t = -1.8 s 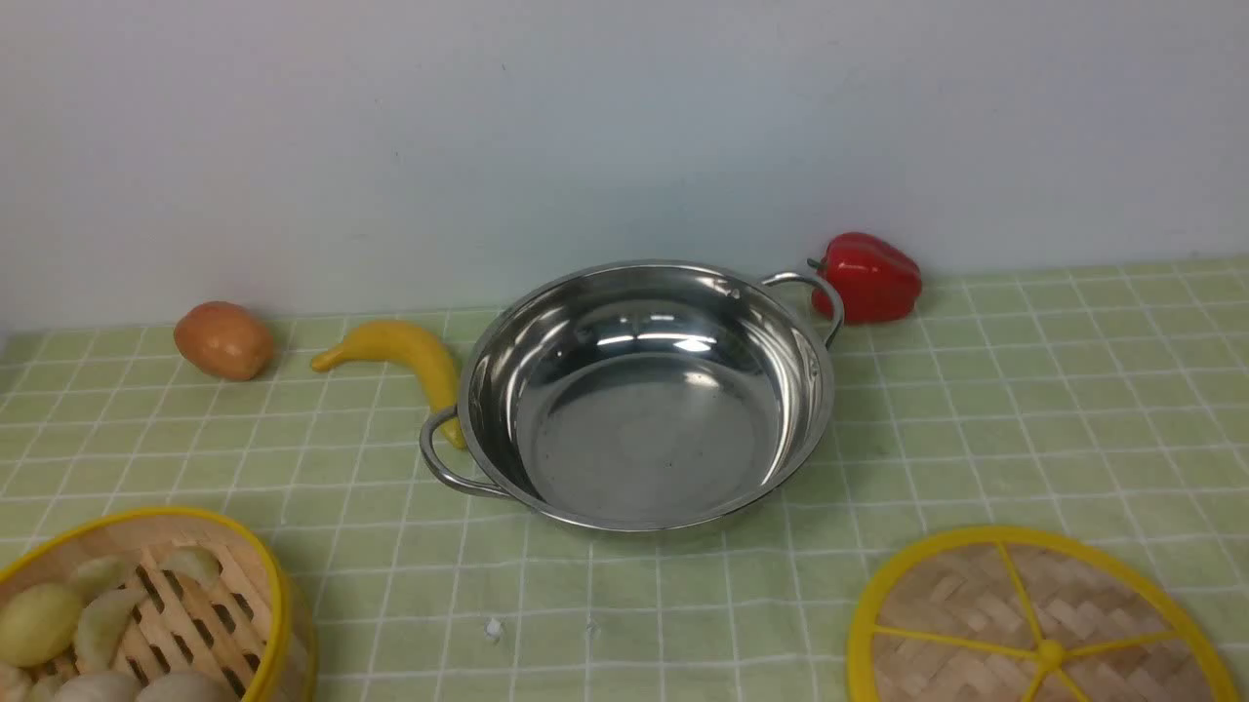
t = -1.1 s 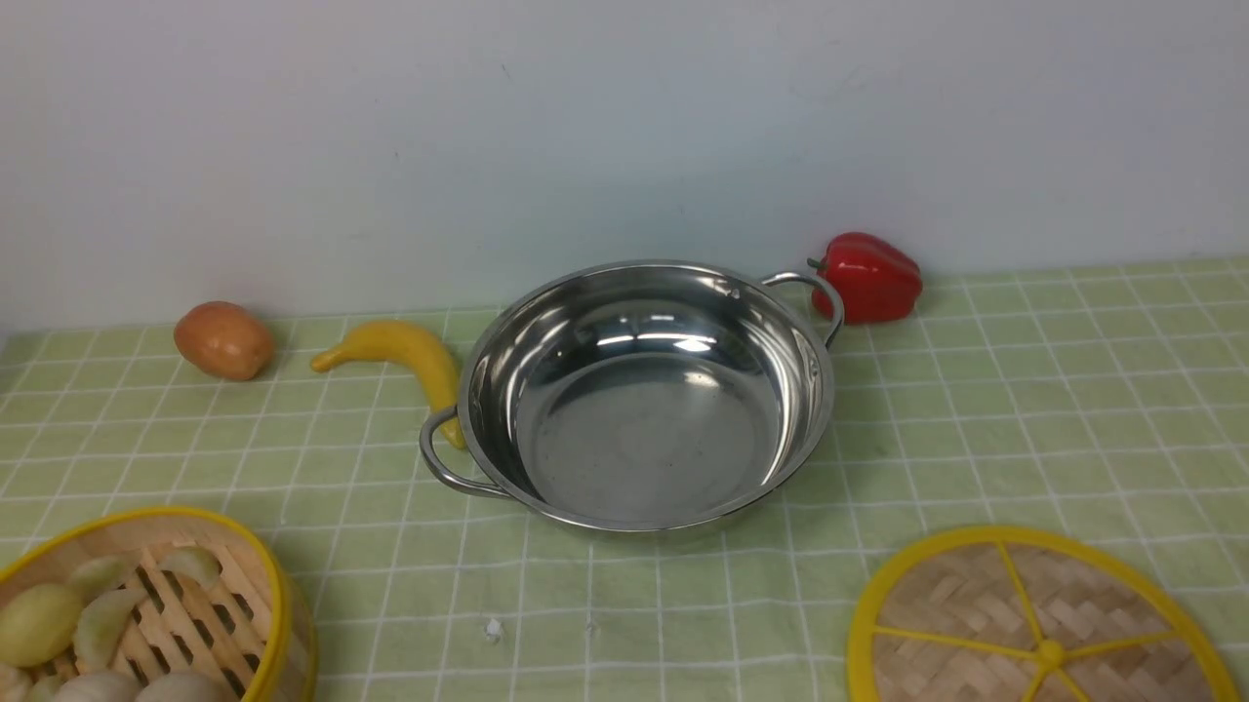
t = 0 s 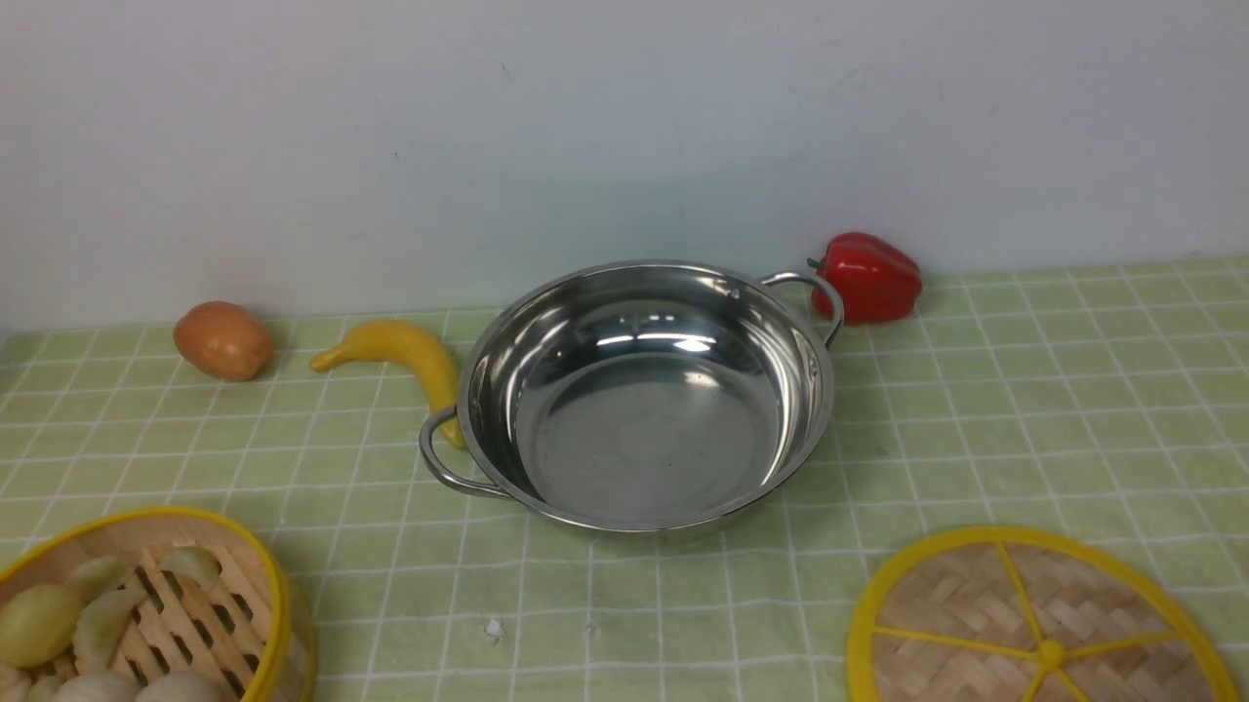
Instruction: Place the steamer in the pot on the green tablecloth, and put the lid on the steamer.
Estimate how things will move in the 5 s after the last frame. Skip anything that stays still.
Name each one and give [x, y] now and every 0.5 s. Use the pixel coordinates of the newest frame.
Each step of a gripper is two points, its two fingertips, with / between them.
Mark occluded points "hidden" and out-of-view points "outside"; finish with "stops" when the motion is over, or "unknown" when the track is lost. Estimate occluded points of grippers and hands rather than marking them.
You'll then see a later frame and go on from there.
bamboo steamer basket with buns: [141, 628] [141, 628] [141, 628] [141, 628] [141, 628] [141, 628] [127, 554] [113, 480] [406, 291] [617, 328] [630, 351]
robot's left gripper: outside outside/[65, 550] [176, 676]/[223, 692] [244, 642]/[298, 658] [259, 652]/[314, 671] [257, 664]/[305, 679] [286, 668]/[295, 671] [227, 496]/[238, 500] [477, 383]/[483, 392] [639, 439]/[641, 448] [663, 454]/[665, 463]

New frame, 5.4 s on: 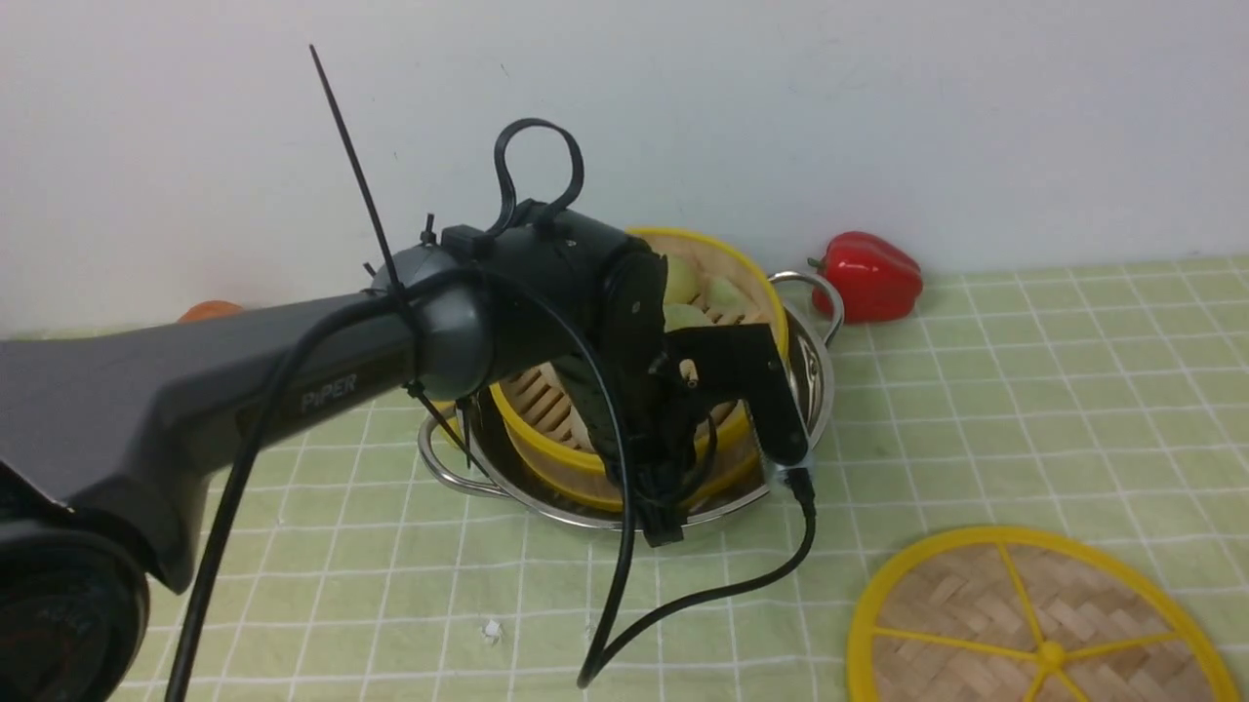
robot's left gripper: [668, 474]/[670, 485] [655, 413]/[668, 473] [410, 237]/[466, 297] outside [38, 256]/[39, 256] [186, 348]/[190, 348] [186, 340]/[193, 340] [178, 329]/[191, 331] [178, 331]/[194, 334] [161, 301]/[181, 306] [160, 301]/[182, 306]
robot's right gripper: outside outside outside outside outside outside outside outside outside [1064, 637]/[1098, 614] [1060, 641]/[1094, 617]

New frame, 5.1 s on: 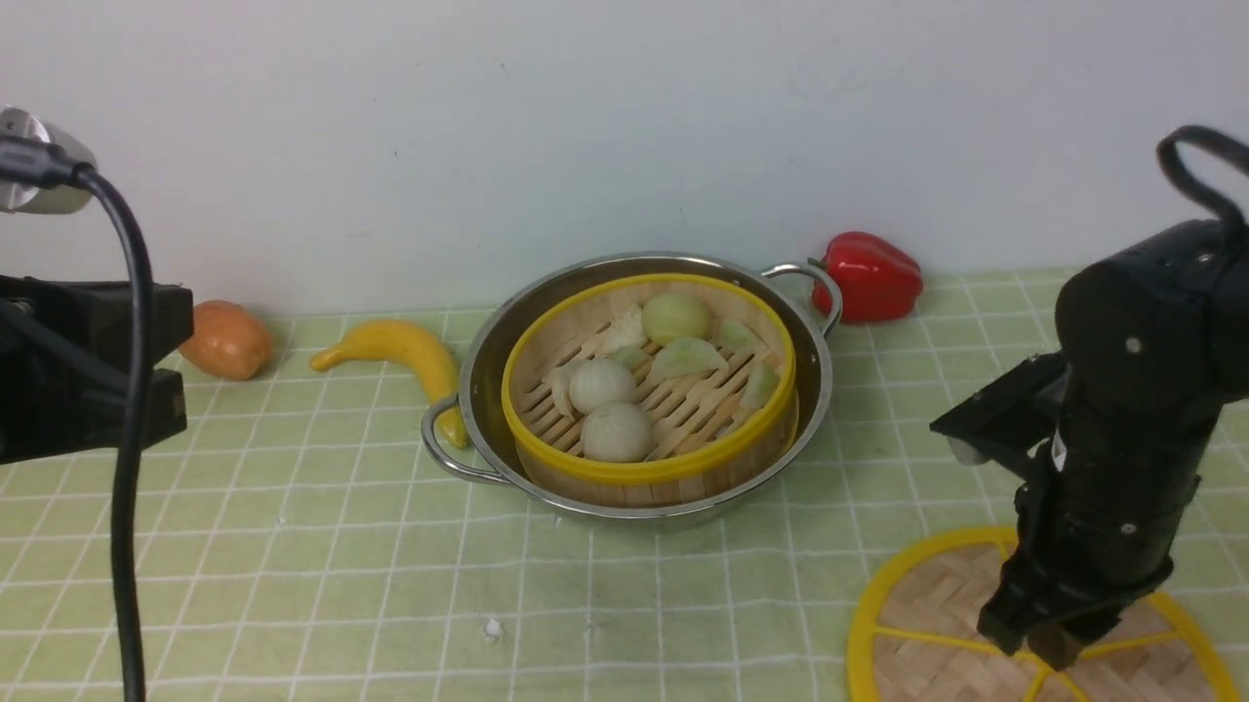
woven lid with yellow rim: [1044, 644] [1044, 644] [1083, 554] [718, 300] [648, 314] [644, 337] [644, 351] [643, 362] stops
robot's left gripper: [160, 301]/[182, 306] [160, 303]/[184, 308] [160, 303]/[185, 309] [160, 304]/[187, 310] [160, 304]/[187, 311] [163, 310]/[190, 316] [172, 329]/[200, 336] stops
robot's right gripper: [1054, 652]/[1087, 628] [1047, 681]/[1072, 662] [1092, 546]/[1117, 532] [761, 288]/[779, 271] [663, 294]/[678, 278] [655, 313]/[670, 297] [643, 318]/[657, 302] [632, 319]/[645, 303] [626, 335]/[639, 320] [624, 272]/[674, 216] outside

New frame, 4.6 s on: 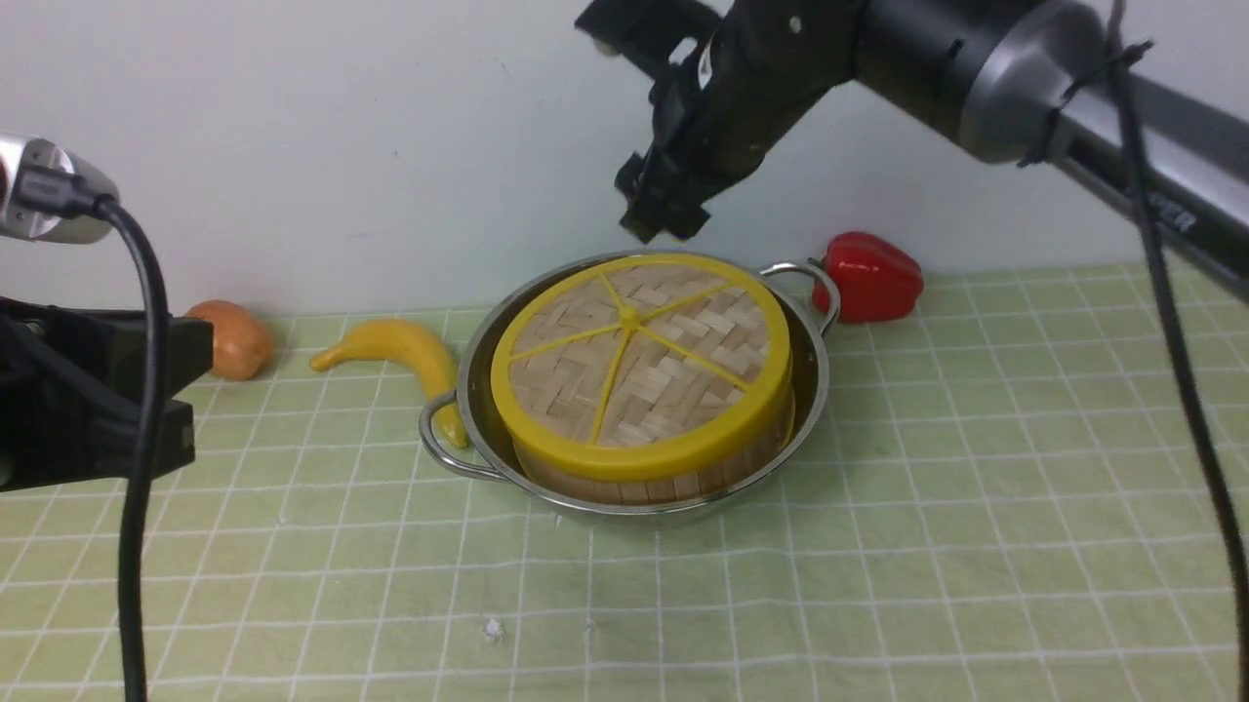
robot's right gripper: [648, 218]/[705, 160] outside [646, 253]/[646, 253] [626, 318]/[627, 317] [645, 310]/[646, 310] [685, 302]/[686, 301] [635, 284]/[646, 275] [591, 294]/[620, 273] [605, 311]/[627, 293] [628, 319]/[642, 308] [636, 313]/[650, 301]

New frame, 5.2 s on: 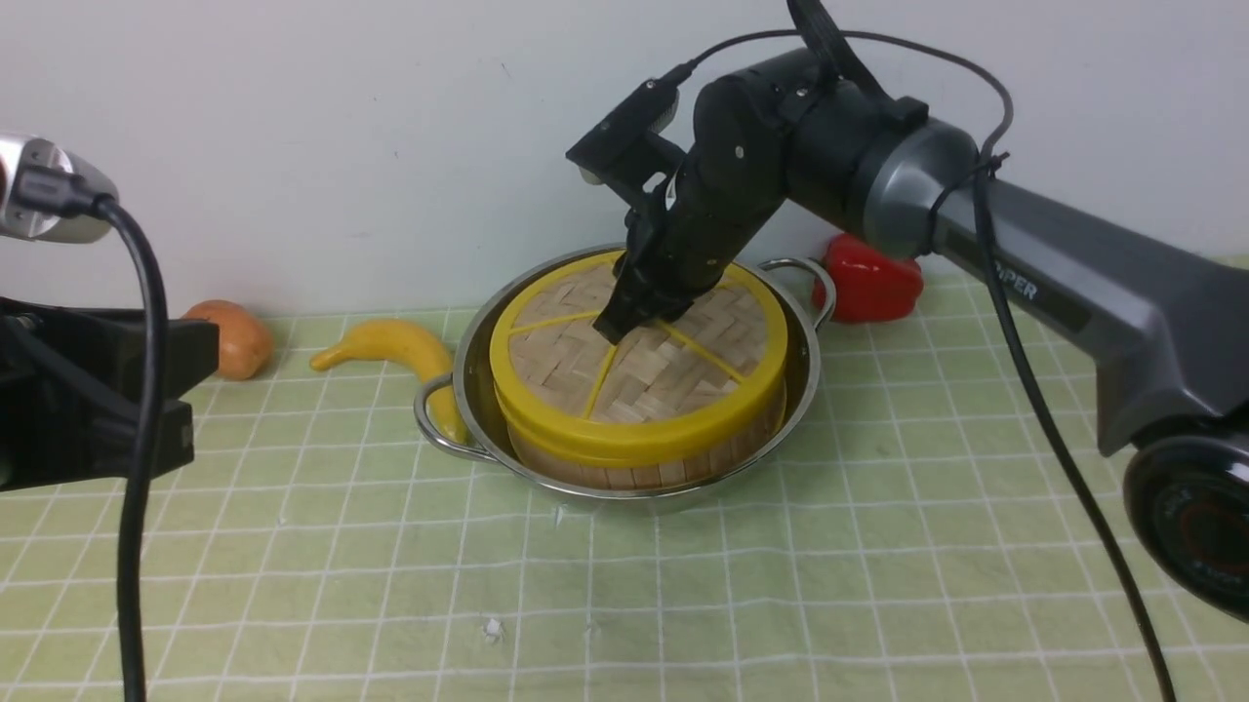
robot's right gripper: [639, 312]/[652, 300] [628, 313]/[642, 300] [633, 311]/[646, 299] [625, 315]/[653, 290] [627, 180]/[657, 155] outside [650, 100]/[656, 99] [1044, 500]/[1061, 489] outside outside outside

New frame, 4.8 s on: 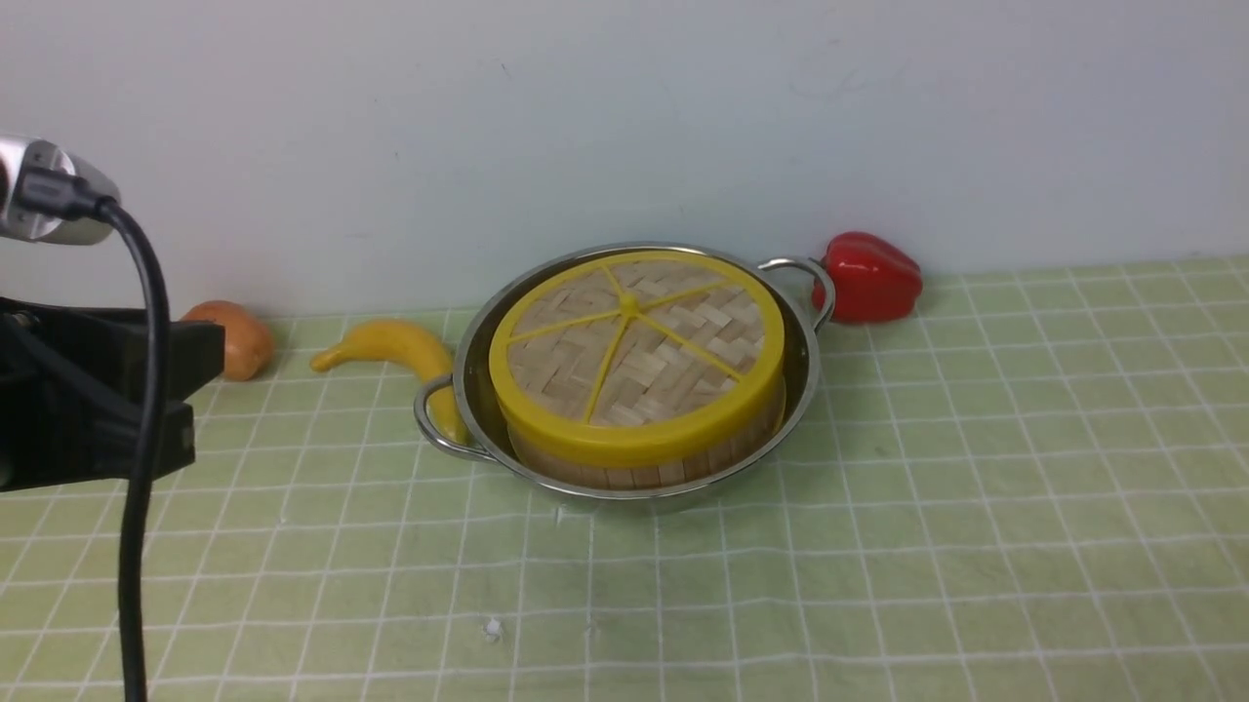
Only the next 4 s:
robot's left gripper: [161, 329]/[215, 343] [157, 330]/[211, 345] [45, 593]/[111, 606] [94, 688]/outside outside outside stops

